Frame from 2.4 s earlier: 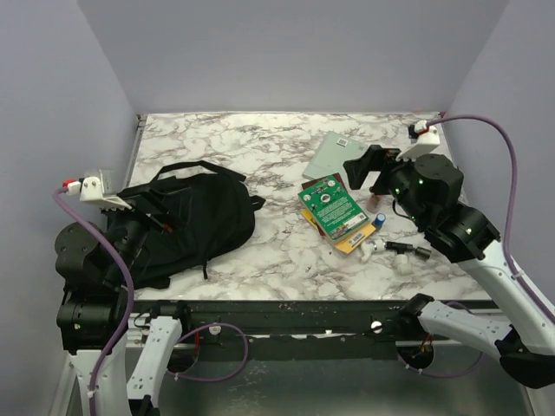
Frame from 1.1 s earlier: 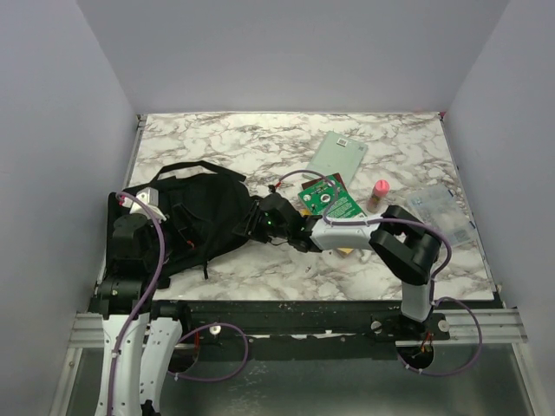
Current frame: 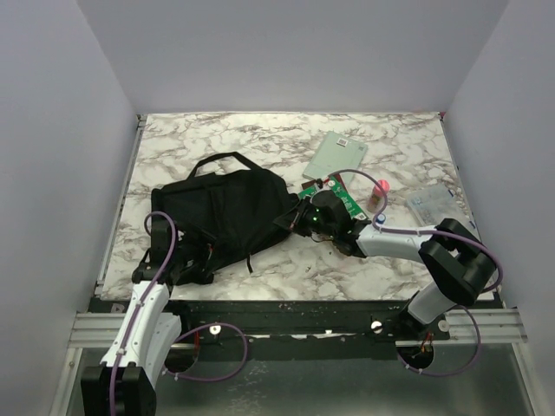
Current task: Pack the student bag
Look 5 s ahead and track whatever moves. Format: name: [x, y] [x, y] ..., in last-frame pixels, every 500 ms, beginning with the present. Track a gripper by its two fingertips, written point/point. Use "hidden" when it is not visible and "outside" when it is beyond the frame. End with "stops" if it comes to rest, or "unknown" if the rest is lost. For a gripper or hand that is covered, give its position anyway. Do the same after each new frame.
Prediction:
robot's left gripper: [223, 258]/[229, 236] [226, 230]/[243, 219] [224, 218]/[251, 220] [219, 224]/[247, 229] [222, 227]/[251, 234] [221, 232]/[247, 234] [226, 254]/[241, 244] [237, 261]/[240, 238] [226, 243]/[226, 243] [212, 248]/[212, 247] [234, 240]/[253, 230]
robot's right gripper: [276, 221]/[276, 221] [272, 241]/[287, 239] [253, 270]/[261, 268] [242, 272]/[248, 270] [242, 259]/[242, 259] [250, 244]/[250, 244] [251, 240]/[251, 240] [253, 242]/[253, 242] [260, 244]/[260, 244] [291, 225]/[291, 225] [288, 231]/[288, 231]

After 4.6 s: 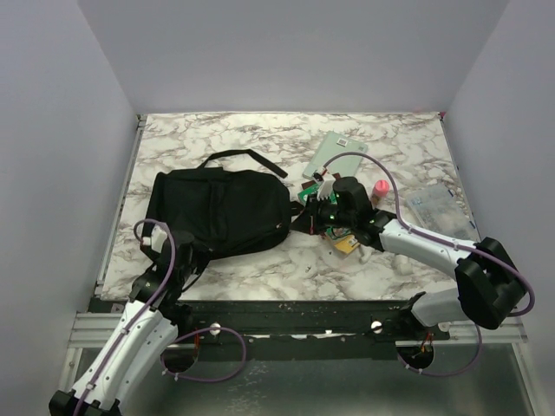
robot's left gripper: [211, 252]/[216, 242] [238, 232]/[259, 225] [256, 233]/[270, 237] [257, 236]/[272, 240] [265, 239]/[265, 239] [261, 240]/[261, 240] [261, 241]/[264, 243] [249, 211]/[273, 226] [264, 216]/[273, 227] [272, 209]/[282, 223] [285, 217]/[285, 217]
robot's right gripper: [290, 226]/[290, 226] [288, 231]/[288, 231] [288, 231]/[288, 231] [286, 232]/[286, 232] [287, 232]/[287, 232] [293, 197]/[293, 197] [289, 196]/[289, 196] [281, 215]/[281, 215] stops

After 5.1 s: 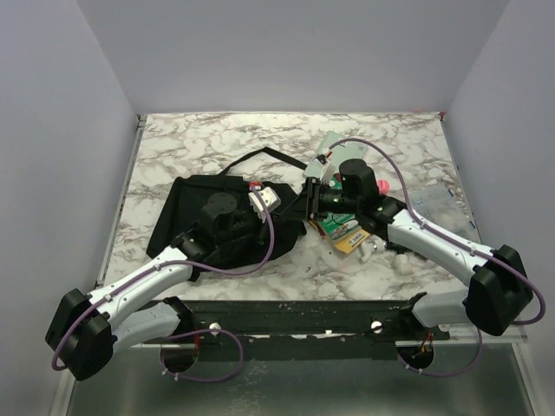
robot's left gripper: [285, 218]/[285, 219] [289, 212]/[289, 213] [298, 220]/[299, 220] [286, 226]/[304, 224] [253, 245]/[274, 239] [265, 270]/[278, 251] [264, 270]/[273, 245] [257, 256]/[259, 248] [258, 248]/[258, 248] stops
robot's right gripper: [281, 215]/[285, 215] [298, 234]/[310, 236] [288, 233]/[299, 236] [286, 237]/[296, 243] [293, 223]/[306, 224] [287, 218]/[303, 218] [292, 239]/[292, 239] [282, 249]/[282, 249] [277, 237]/[286, 241] [279, 234]/[295, 235] [288, 241]/[288, 241]

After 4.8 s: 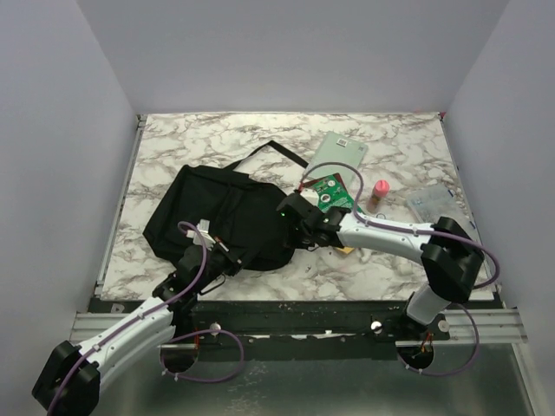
robot's left gripper: [258, 249]/[258, 249] [253, 237]/[253, 237] [259, 244]/[259, 242] [254, 239]/[254, 239] [254, 241]/[254, 241] [254, 244]/[255, 244] [256, 247]/[256, 247] [256, 246]/[256, 246] [256, 246]/[256, 246] [256, 246]/[256, 246] [255, 240]/[255, 240]
robot's right gripper: [286, 242]/[288, 242] [281, 227]/[281, 227] [278, 225]/[278, 225] [290, 244]/[300, 241] [263, 233]/[274, 229] [278, 256]/[278, 256] [275, 250]/[275, 249] [262, 241]/[268, 238] [263, 247]/[271, 243] [271, 240]/[271, 240] [295, 197]/[295, 197]

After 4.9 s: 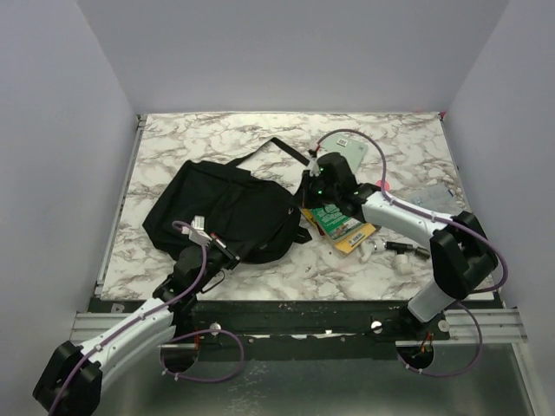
black backpack: [222, 212] [222, 214] [224, 215] [225, 217] [227, 219] [227, 226] [228, 229] [227, 224] stops
robot's left gripper: [255, 241]/[255, 241] [255, 255]/[266, 252] [270, 234]/[281, 235] [275, 234]/[286, 233] [286, 235]/[287, 235] [279, 259]/[280, 259] [283, 241]/[299, 242] [292, 245]/[292, 245] [292, 253]/[292, 253] [290, 260]/[290, 260] [290, 259]/[294, 259]
robot's right gripper: [291, 201]/[291, 201] [287, 205]/[287, 205] [284, 208]/[284, 208] [285, 209]/[285, 209] [285, 210]/[285, 210] [281, 191]/[281, 191] [285, 193]/[285, 193] [281, 189]/[281, 189] [274, 179]/[274, 179] stops

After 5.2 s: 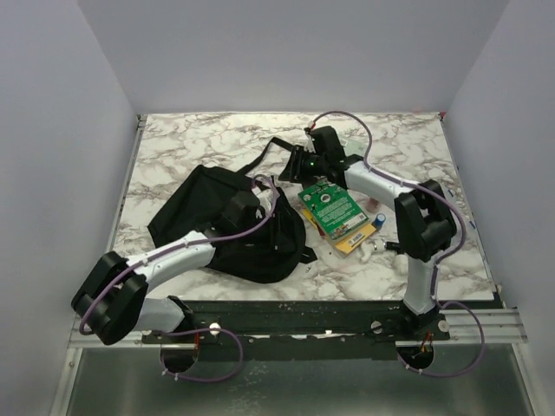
robot's left gripper: [290, 247]/[297, 247] [260, 198]/[278, 200] [260, 169]/[281, 170] [258, 181]/[278, 183] [256, 179]/[277, 184] [257, 199]/[280, 209] [250, 217]/[262, 221] [259, 220]/[270, 224] [261, 225]/[269, 229] [264, 227]/[270, 230] [267, 230]/[270, 231]
robot's right gripper: [278, 178]/[288, 180] [262, 211]/[277, 210] [283, 219]/[300, 219] [281, 223]/[287, 223] [261, 204]/[261, 204] [263, 184]/[263, 184] [274, 183]/[278, 189] [327, 204]/[346, 213] [341, 225]/[354, 238] [342, 227]/[348, 241] [340, 223]/[343, 234]

